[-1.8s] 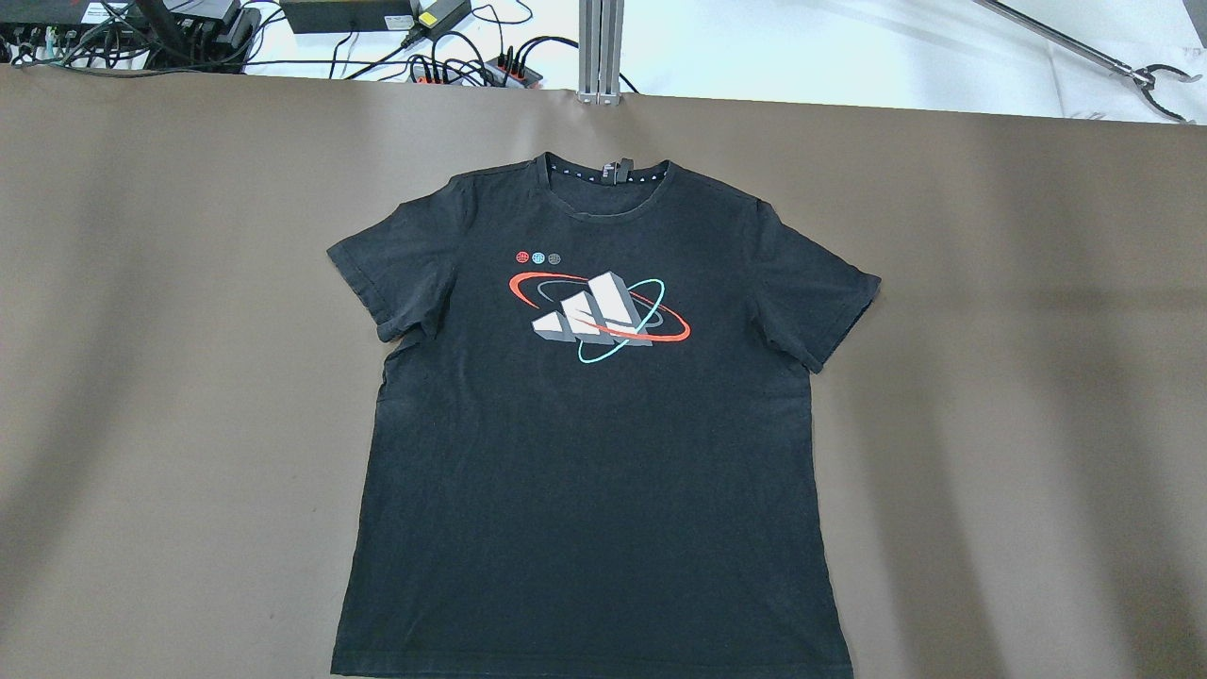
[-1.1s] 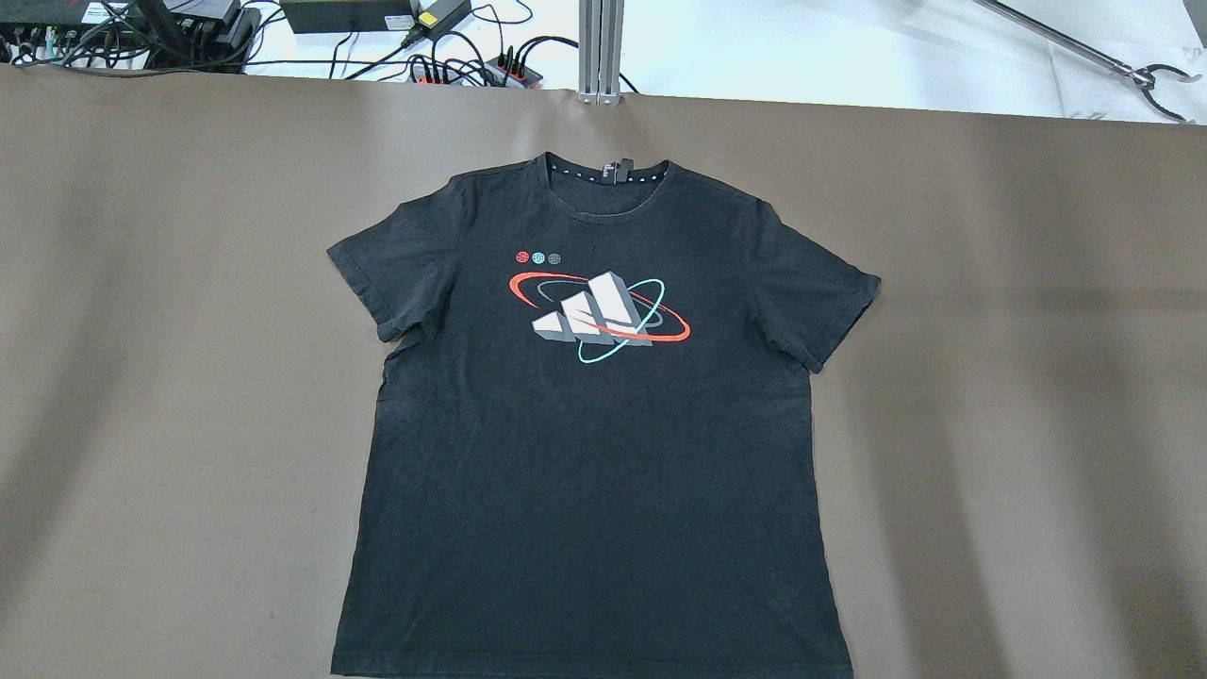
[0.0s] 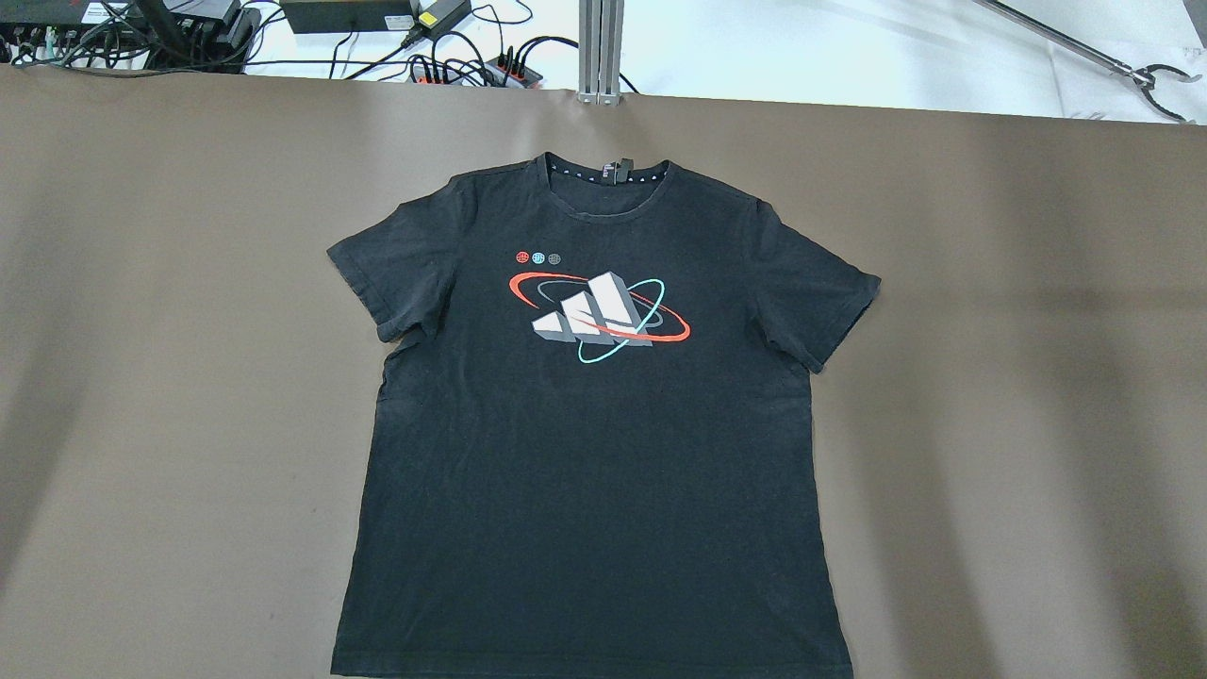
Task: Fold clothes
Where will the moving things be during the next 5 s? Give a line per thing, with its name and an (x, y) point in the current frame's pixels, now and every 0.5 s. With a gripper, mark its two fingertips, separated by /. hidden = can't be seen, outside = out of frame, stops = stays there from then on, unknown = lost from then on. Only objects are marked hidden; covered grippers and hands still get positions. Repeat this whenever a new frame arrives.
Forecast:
robot's right gripper: outside (1062, 282)/(1131, 282) (911, 276)/(964, 290) (868, 271)/(913, 285) (870, 276)/(897, 285) (850, 281)/(850, 281) (767, 250)/(768, 250) (726, 256)/(726, 256) (712, 249)/(712, 249) (699, 250)/(718, 256) (702, 272)/(758, 290)

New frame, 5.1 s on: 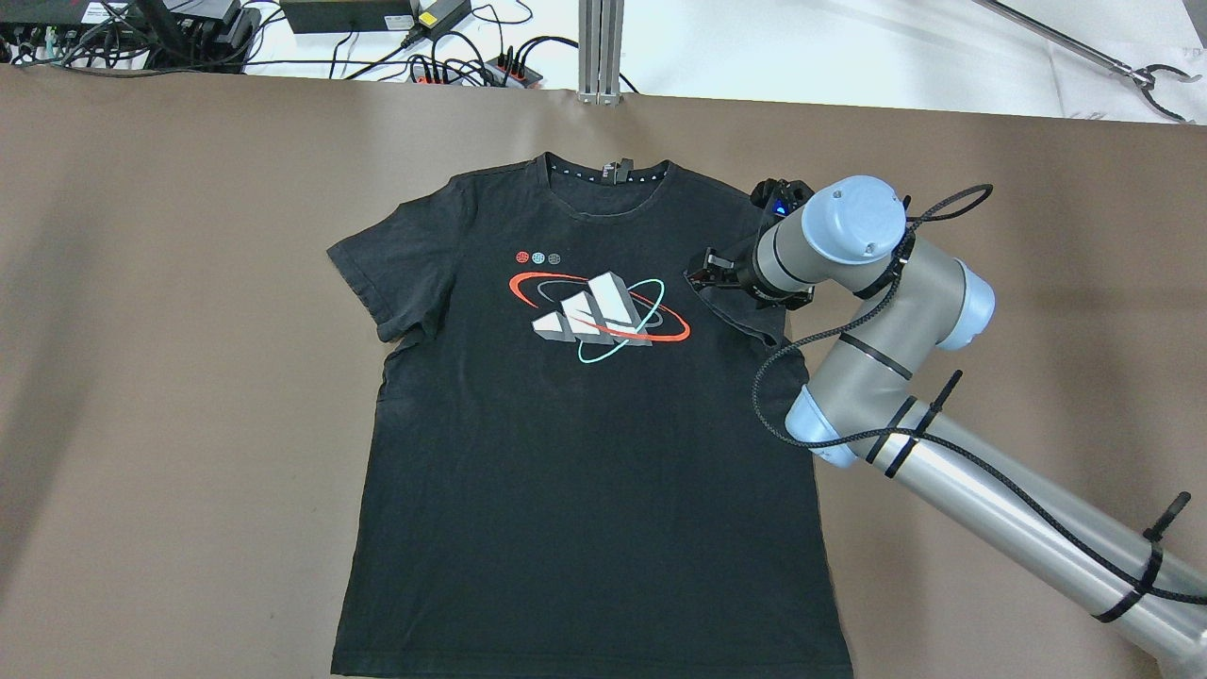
robot's left gripper: outside outside outside outside/(35, 244) (196, 251)/(240, 264) (291, 248)/(318, 253) (315, 247)/(339, 251) (324, 251)/(345, 255) (345, 249)/(349, 250) (405, 242)/(405, 242) (491, 257)/(492, 257)
robot's right gripper: (705, 288)/(762, 305) (708, 360)/(766, 374) (738, 402)/(800, 416) (761, 420)/(828, 435) stops

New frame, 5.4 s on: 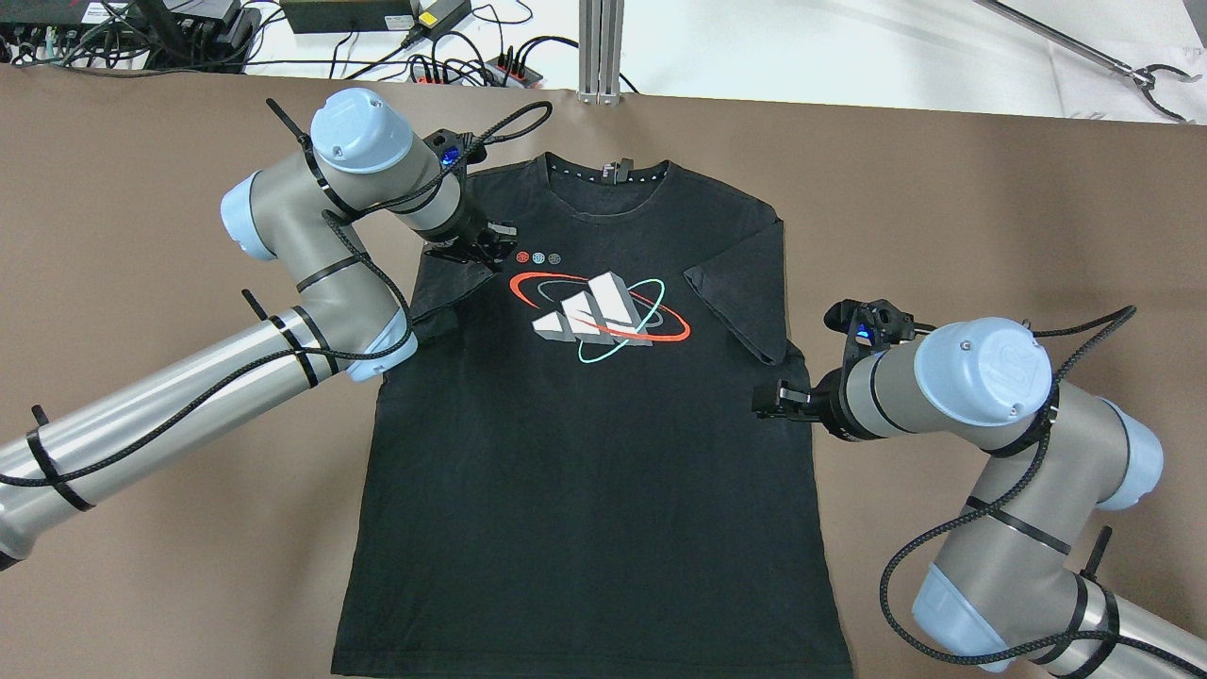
robot's left gripper: (501, 268)/(501, 268) (502, 272)/(507, 271) (466, 333)/(517, 321) (407, 464)/(472, 445) (408, 500)/(475, 479) (399, 499)/(466, 477) (397, 496)/(464, 474) (391, 494)/(458, 473) (330, 536)/(395, 512) (327, 643)/(371, 627) (313, 672)/(352, 658)
robot's right gripper: (767, 411)/(834, 426) (767, 412)/(834, 427) (773, 421)/(840, 437) (793, 508)/(857, 538) (819, 623)/(881, 650) (818, 662)/outside (826, 666)/(860, 677) outside outside stops

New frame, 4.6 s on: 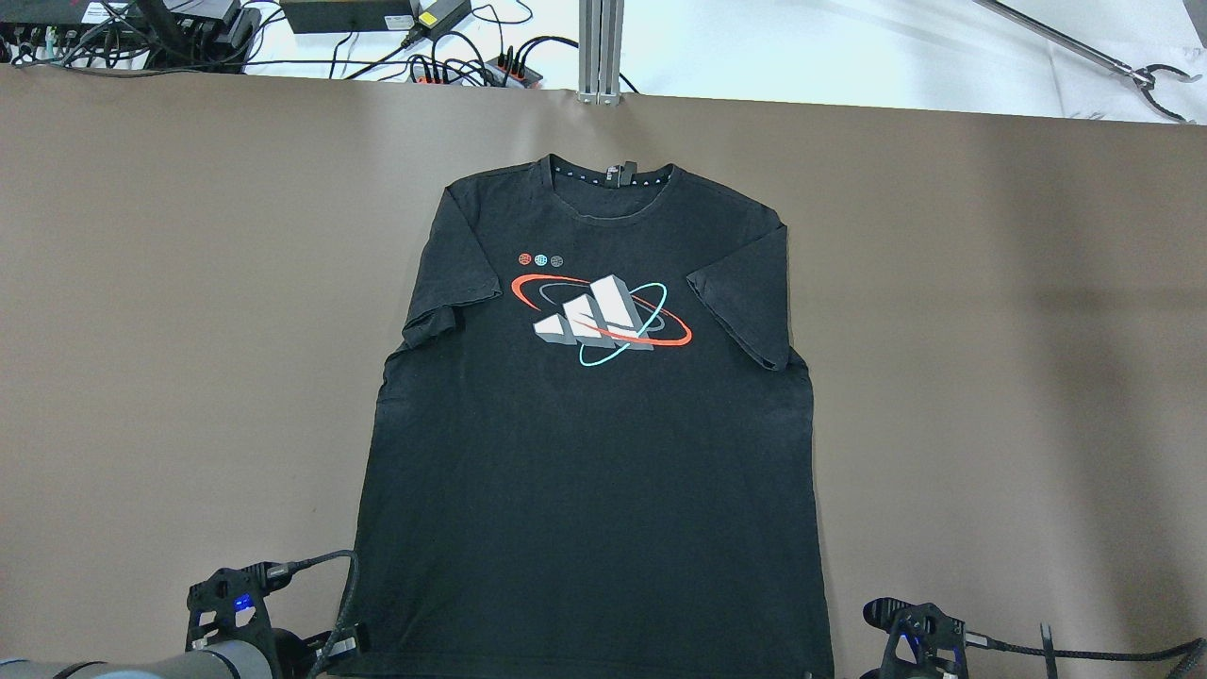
black printed T-shirt: (594, 430) (594, 430) (596, 431) (598, 433) (598, 441) (597, 445) (597, 416) (599, 361) (600, 330) (601, 319) (603, 311)
robot's left gripper: (317, 659)/(360, 644) (315, 674)/(352, 661) (337, 672)/(359, 665) (343, 657)/(345, 657) (334, 669)/(336, 669) outside (390, 520)/(392, 520) (415, 335)/(417, 335) (390, 266)/(392, 266) (371, 232)/(372, 231) (398, 204)/(400, 204)
robot's right gripper: outside outside outside outside outside outside (798, 519)/(799, 520) (798, 362)/(799, 364) (815, 266)/(816, 267) (827, 238)/(828, 239) (822, 228)/(823, 229)

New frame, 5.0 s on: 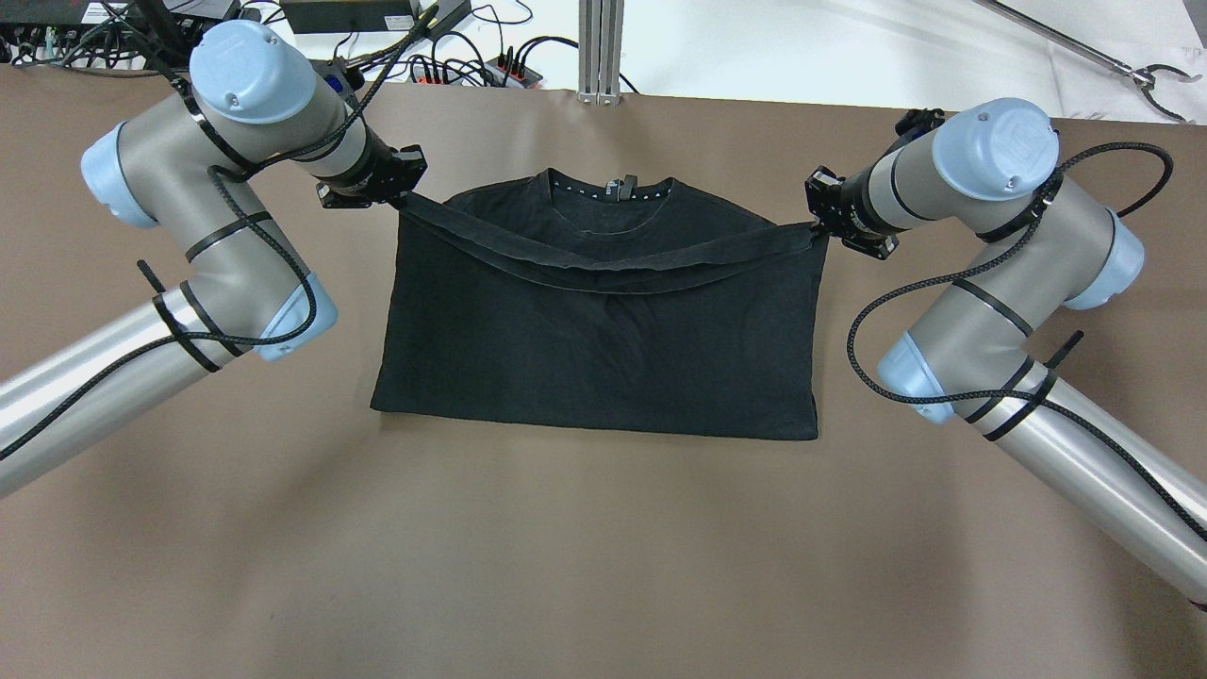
robot's left gripper: (399, 204)/(400, 204) (412, 198)/(413, 197) (409, 200)/(412, 198) (401, 202)/(419, 194) (393, 207)/(432, 192) (397, 213)/(435, 196) stops
robot's right gripper: (822, 228)/(823, 229) (825, 222)/(826, 223) (812, 198)/(826, 213) (799, 209)/(818, 229) (777, 347)/(805, 370) (793, 382)/(821, 404) (807, 395)/(834, 417) (810, 415)/(815, 419) (822, 426)/(822, 426) (830, 440)/(830, 440) (799, 398)/(827, 420)

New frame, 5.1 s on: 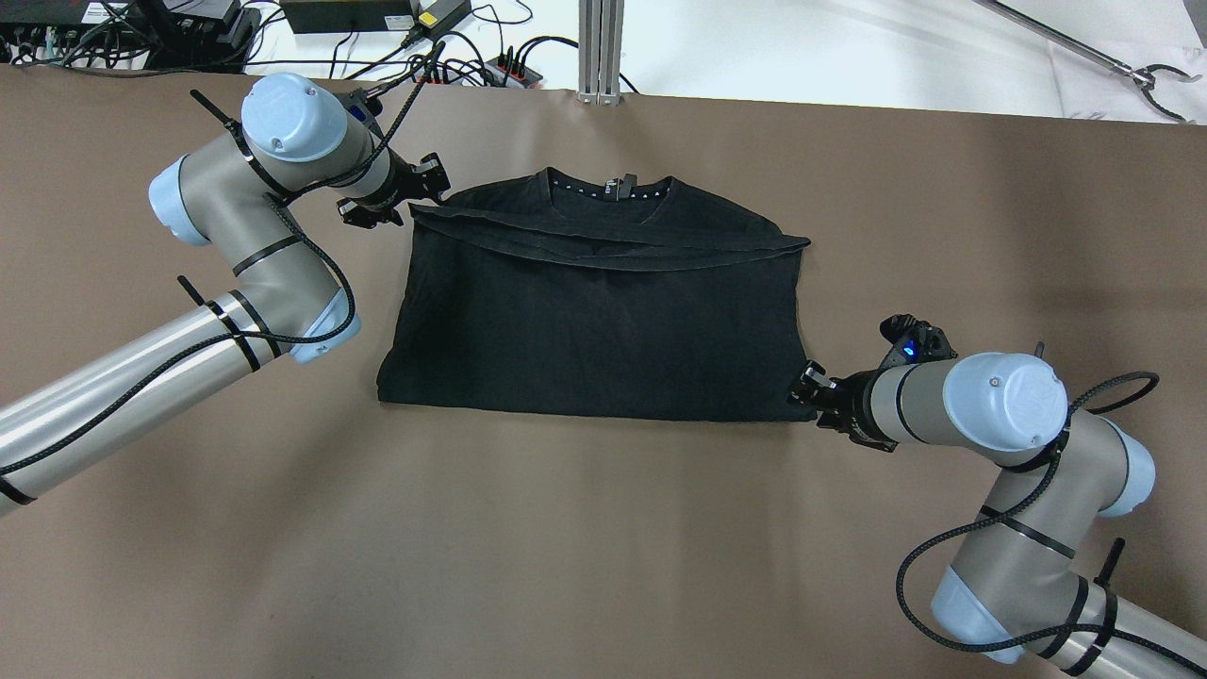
black printed T-shirt: (602, 304) (602, 304) (602, 304) (608, 316) (646, 373) (692, 485) (696, 496) stops
robot's left gripper: (403, 220)/(440, 200) (403, 220)/(439, 200) (396, 221)/(433, 201) (398, 219)/(434, 199) (400, 216)/(437, 196) (403, 215)/(439, 194) (417, 236)/(456, 214) (405, 376)/(454, 348) (417, 461)/(465, 434) (436, 448)/(478, 425) (449, 418)/(455, 415)
robot's right gripper: (801, 400)/(830, 422) (801, 404)/(828, 425) (813, 411)/(813, 412) (832, 445)/(832, 445) (847, 563)/(847, 563) outside outside (715, 646)/outside (712, 585)/(776, 636) (717, 581)/(780, 631) (720, 577)/(782, 627)

